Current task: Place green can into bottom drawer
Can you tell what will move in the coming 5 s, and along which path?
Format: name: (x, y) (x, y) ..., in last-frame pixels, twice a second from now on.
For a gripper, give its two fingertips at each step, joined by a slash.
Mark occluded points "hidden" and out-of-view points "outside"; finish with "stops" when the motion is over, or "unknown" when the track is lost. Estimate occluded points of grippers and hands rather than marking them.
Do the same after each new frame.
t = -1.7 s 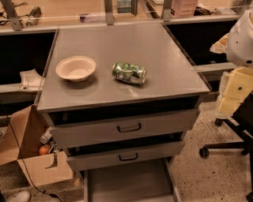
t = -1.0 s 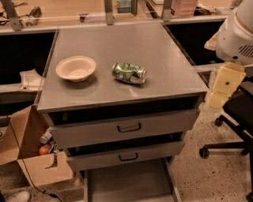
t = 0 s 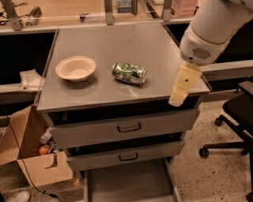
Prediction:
robot gripper: (175, 104)/(184, 49) (168, 101)/(178, 48) (160, 98)/(171, 47) (148, 92)/(160, 43) (141, 89)/(154, 41) (133, 87)/(146, 42) (126, 87)/(139, 46) (120, 86)/(133, 50) (116, 84)/(129, 49) (118, 88)/(130, 54) (120, 88)/(130, 61)

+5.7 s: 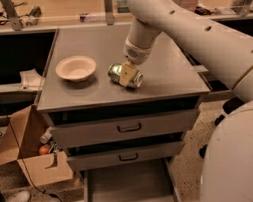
green can: (125, 76) (125, 76) (126, 75) (130, 73) (139, 73) (145, 73) (150, 79) (163, 91) (171, 102) (177, 112) (183, 123)
robot gripper: (123, 85)/(128, 71) (123, 85)/(128, 71) (124, 83)/(129, 70) (128, 82)/(133, 69) (137, 82)/(142, 68) (143, 82)/(148, 69) (147, 88)/(153, 74) (160, 101)/(165, 85) (167, 113)/(173, 96) (173, 123)/(179, 106) (178, 134)/(185, 116)

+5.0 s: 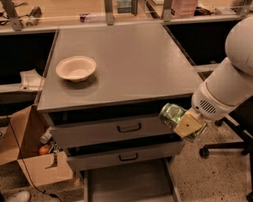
green can: (183, 123) (177, 132) (172, 141) (167, 149) (165, 155) (164, 157) (164, 160) (166, 163) (166, 165) (161, 177) (160, 182)
robot gripper: (178, 134)/(185, 116) (173, 143)/(179, 125) (167, 152)/(173, 134) (162, 160)/(169, 142) (160, 165)/(166, 149) (159, 166)/(166, 151) (160, 169)/(166, 154) (160, 172)/(167, 158) (161, 173)/(168, 160) (156, 186)/(163, 172) (155, 191)/(161, 177)

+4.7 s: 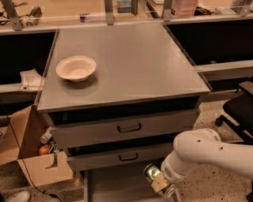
green can: (159, 181) (160, 182) (157, 187) (153, 192) (149, 195) (143, 197) (143, 197) (140, 198) (138, 200) (136, 200) (135, 200)
robot gripper: (155, 190)/(161, 176) (155, 191)/(162, 177) (151, 196)/(159, 182) (147, 200)/(155, 188) (144, 200)/(151, 190) (137, 200)/(145, 193) (138, 200)/(145, 193) (134, 200)/(143, 195) (132, 200)/(141, 196) (131, 200)/(139, 198) (129, 200)/(138, 198)

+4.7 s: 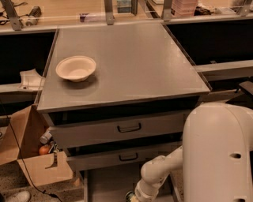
green can: (135, 200) (134, 200) (133, 200) (132, 200) (133, 200) (132, 200) (130, 199) (129, 198) (128, 198) (124, 198) (121, 197)
robot gripper: (130, 200)/(138, 198) (129, 200)/(138, 198) (128, 200)/(137, 198) (126, 200)/(136, 197) (126, 200)/(137, 197) (125, 200)/(136, 198) (124, 200)/(135, 197) (123, 200)/(134, 196) (122, 200)/(133, 196) (119, 200)/(128, 195) (117, 200)/(125, 194)

